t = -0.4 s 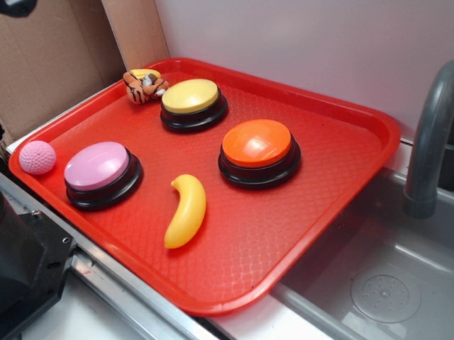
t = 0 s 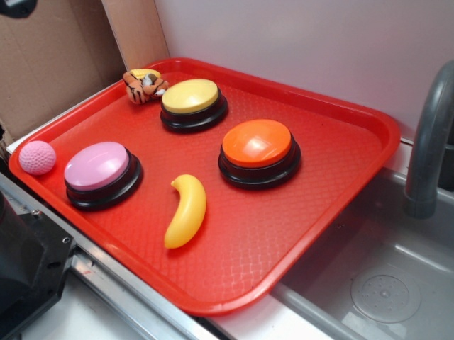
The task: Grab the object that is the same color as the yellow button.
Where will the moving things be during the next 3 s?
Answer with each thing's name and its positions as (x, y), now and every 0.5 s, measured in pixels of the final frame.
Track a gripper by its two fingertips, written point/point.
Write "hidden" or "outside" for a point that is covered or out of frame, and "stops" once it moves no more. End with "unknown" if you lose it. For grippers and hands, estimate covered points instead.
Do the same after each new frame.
yellow toy banana: (187, 212) (187, 212) (187, 212) (187, 212) (187, 212) (187, 212) (161, 172)
robot's right gripper: outside/(14, 1) (23, 36)/(65, 41) (84, 105)/(136, 111) (136, 162)/(193, 166) (169, 203)/(223, 207) (187, 214)/(221, 216) (165, 171)/(196, 176)

